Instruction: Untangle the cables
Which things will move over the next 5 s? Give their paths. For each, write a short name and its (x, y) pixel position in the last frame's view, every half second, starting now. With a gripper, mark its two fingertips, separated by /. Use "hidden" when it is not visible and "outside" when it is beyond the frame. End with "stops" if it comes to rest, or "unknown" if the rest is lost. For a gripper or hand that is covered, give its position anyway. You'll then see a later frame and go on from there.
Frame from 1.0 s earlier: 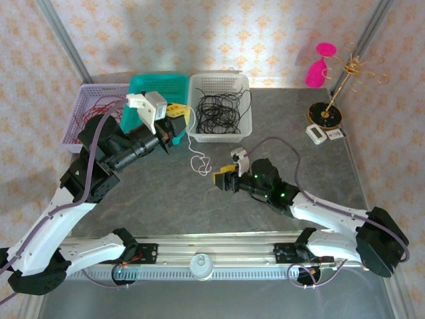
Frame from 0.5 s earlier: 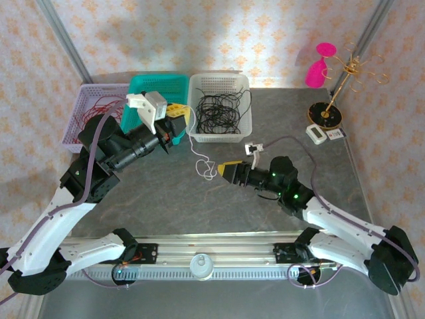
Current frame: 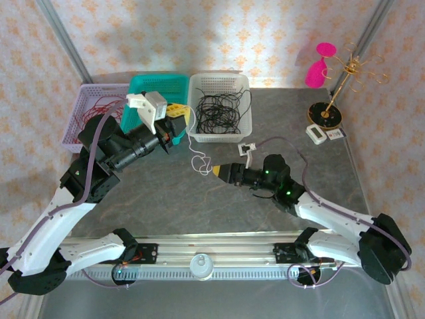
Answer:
white cable: (197, 152) (197, 151) (198, 153) (201, 147) (202, 131) (197, 116) (198, 106) (180, 100) (158, 94) (135, 89) (116, 82)
robot's left gripper: (188, 108)/(188, 108) (188, 108)/(188, 108) (189, 109)/(189, 109) (182, 101)/(182, 101) (145, 54)/(145, 54) (98, 36)/(98, 36) (77, 38)/(77, 38) (82, 38)/(82, 38) (92, 29)/(92, 29) (99, 19)/(99, 19) outside
robot's right gripper: (214, 169)/(217, 169) (210, 169)/(213, 169) (210, 165)/(211, 165) (218, 167)/(218, 167) (240, 177)/(240, 177) (266, 171)/(267, 171) (295, 160)/(296, 160) (264, 159)/(274, 159) (248, 160)/(258, 159) (248, 160)/(257, 159) (244, 162)/(254, 160)

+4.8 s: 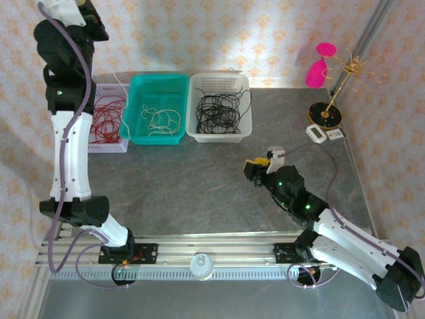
white cable: (120, 81) (111, 83) (98, 96) (95, 107) (100, 127) (106, 148) (114, 125) (127, 91) (157, 109) (161, 111) (160, 113)
robot's left gripper: outside outside outside (4, 30)/(4, 30) (44, 74)/(44, 74) (62, 94)/(62, 94) (56, 47)/(56, 47) (69, 0)/(69, 0) (140, 65)/(140, 65) (140, 102)/(154, 98) (119, 145)/(139, 138)
robot's right gripper: (247, 161)/(256, 160) (241, 160)/(251, 159) (233, 149)/(243, 148) (234, 147)/(244, 146) (224, 151)/(234, 148) (172, 155)/(179, 144) (189, 142)/(198, 134) (206, 141)/(216, 134) (257, 125)/(271, 125) (298, 158)/(315, 164) (292, 149)/(309, 154)

